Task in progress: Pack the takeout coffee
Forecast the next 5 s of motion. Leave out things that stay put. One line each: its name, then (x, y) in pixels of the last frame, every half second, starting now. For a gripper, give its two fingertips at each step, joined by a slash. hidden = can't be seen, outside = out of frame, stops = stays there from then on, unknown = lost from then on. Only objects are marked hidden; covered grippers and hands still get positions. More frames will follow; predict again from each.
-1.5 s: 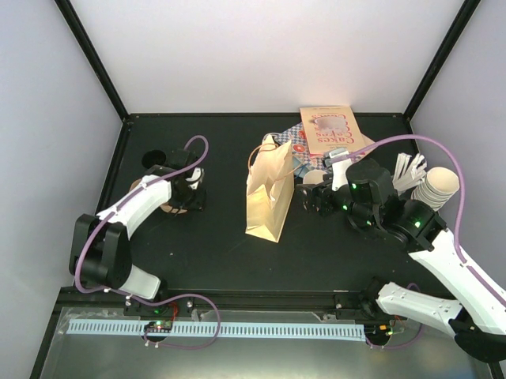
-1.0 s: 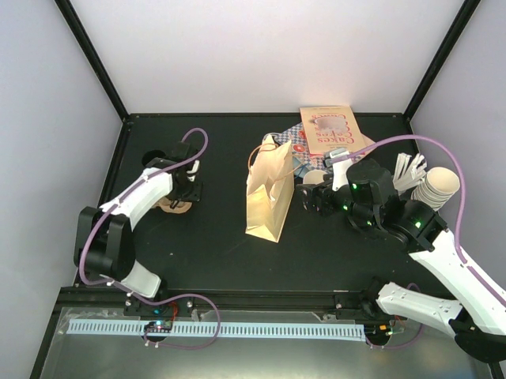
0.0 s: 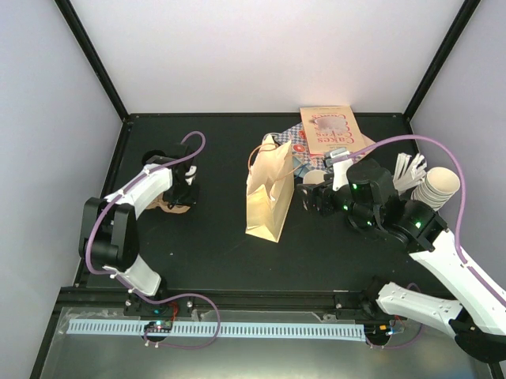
brown pulp cup carrier: (161, 197) (162, 196) (163, 196) (164, 196) (164, 197) (165, 197) (166, 197) (166, 197) (166, 197) (166, 197) (206, 215)
robot's left gripper: (183, 203)/(190, 204) (185, 204)/(187, 204) (183, 200)/(185, 200) (183, 198)/(184, 198) (184, 199)/(186, 199) (185, 199)/(188, 199) (187, 199)/(190, 199) (188, 199)/(191, 199) (180, 194)/(181, 194) (157, 171)/(159, 171) (197, 193)/(200, 193)

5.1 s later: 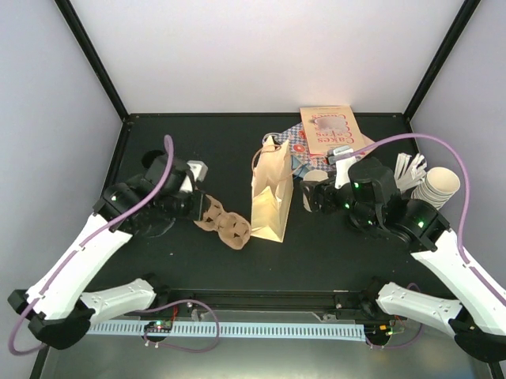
brown pulp cup carrier: (221, 222) (222, 222) (222, 222) (222, 222) (226, 218) (229, 213) stops
robot's left gripper: (207, 203)/(210, 204) (224, 230)/(236, 233) (207, 226)/(233, 231) (216, 223)/(240, 229) (219, 220)/(241, 226) (223, 218)/(243, 224) (219, 215)/(240, 221) (202, 204)/(227, 210) (178, 214)/(205, 209) (187, 228)/(208, 217) (201, 233)/(215, 221)
robot's right gripper: (302, 183)/(328, 174) (310, 189)/(338, 181) (305, 203)/(331, 196) (303, 200)/(329, 193) (302, 197)/(328, 190) (301, 197)/(327, 190) (301, 197)/(327, 190) (302, 191)/(329, 183) (304, 183)/(331, 174) (294, 176)/(320, 162) (256, 172)/(280, 148)

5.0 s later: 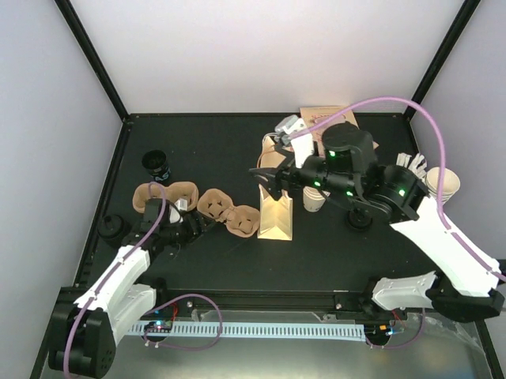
brown pulp cup carrier: (229, 212) (229, 212) (229, 212) (229, 212) (226, 215) (225, 225) (227, 237) (234, 242) stops
robot's left gripper: (202, 233)/(215, 221) (207, 227)/(215, 215) (208, 223)/(213, 212) (210, 220)/(213, 214) (208, 215)/(209, 214) (204, 228)/(205, 228) (209, 232)/(210, 231) (219, 231)/(220, 230) (217, 227)/(227, 225) (188, 214)/(205, 207) (176, 209)/(195, 200)
robot's right gripper: (251, 172)/(275, 148) (245, 180)/(269, 154) (246, 184)/(270, 158) (248, 185)/(272, 158) (248, 189)/(272, 162) (239, 203)/(260, 175) (227, 227)/(240, 192) (231, 240)/(237, 205) (233, 251)/(235, 218) (234, 253)/(232, 225) (236, 258)/(232, 229)

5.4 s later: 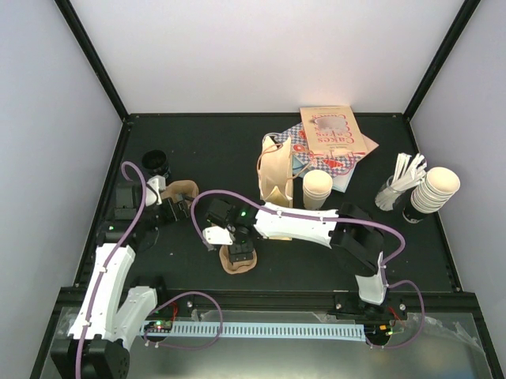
brown pulp cup carrier: (234, 242) (234, 242) (234, 242) (234, 242) (233, 241) (233, 241) (233, 241) (233, 241) (233, 240) (232, 235) (232, 226)
robot's left gripper: (172, 210)/(195, 201) (168, 208)/(192, 199) (168, 208)/(192, 199) (168, 207)/(191, 198) (167, 207)/(191, 198) (162, 202)/(187, 194) (162, 203)/(187, 195) (163, 203)/(187, 195) (163, 203)/(187, 195) (163, 203)/(187, 195) (159, 200)/(185, 192)
robot's right gripper: (237, 256)/(233, 227) (238, 253)/(234, 225) (235, 253)/(230, 227) (234, 252)/(230, 229) (233, 249)/(231, 232) (228, 245)/(225, 224) (234, 249)/(229, 223) (234, 252)/(230, 230) (234, 249)/(232, 235) (231, 242)/(229, 230) (227, 230)/(226, 217)

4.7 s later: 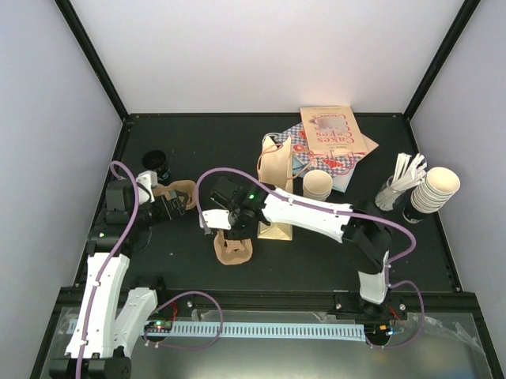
brown pulp cup carrier: (232, 231) (232, 223) (242, 245) (237, 248) (232, 249) (232, 249) (232, 249) (232, 249) (231, 248) (230, 245) (228, 242)
robot's left gripper: (162, 203)/(187, 196) (154, 196)/(181, 189) (154, 192)/(181, 187) (169, 195)/(192, 190) (192, 227)/(209, 218) (197, 233)/(213, 225) (200, 236)/(213, 229) (206, 236)/(216, 232) (211, 236)/(216, 234) (209, 227)/(209, 227) (206, 222)/(206, 221)
robot's right gripper: (228, 236)/(227, 224) (229, 225)/(228, 211) (245, 207)/(248, 187) (242, 224)/(247, 191) (241, 247)/(247, 213) (242, 260)/(253, 232) (241, 266)/(256, 242) (245, 255)/(258, 240) (245, 251)/(255, 240) (246, 247)/(250, 243) (242, 249)/(246, 245)

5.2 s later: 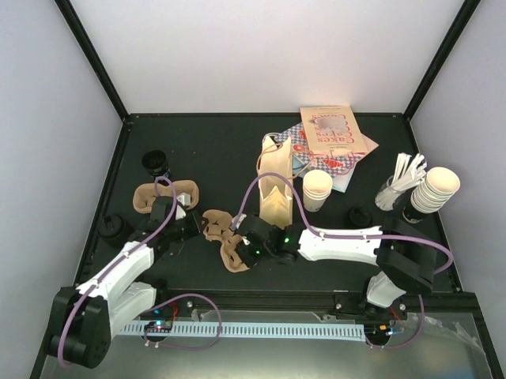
robot's left gripper: (206, 221)/(207, 221) (206, 224)/(208, 224) (185, 221)/(202, 214) (160, 191)/(182, 184) (174, 190)/(192, 187) (181, 193)/(198, 191) (182, 192)/(197, 191) (183, 193)/(196, 193) (183, 190)/(188, 190) (180, 187)/(181, 187) (171, 178)/(171, 178)
robot's right gripper: (236, 251)/(240, 247) (230, 250)/(243, 240) (236, 244)/(254, 228) (243, 232)/(262, 215) (249, 236)/(267, 218) stops

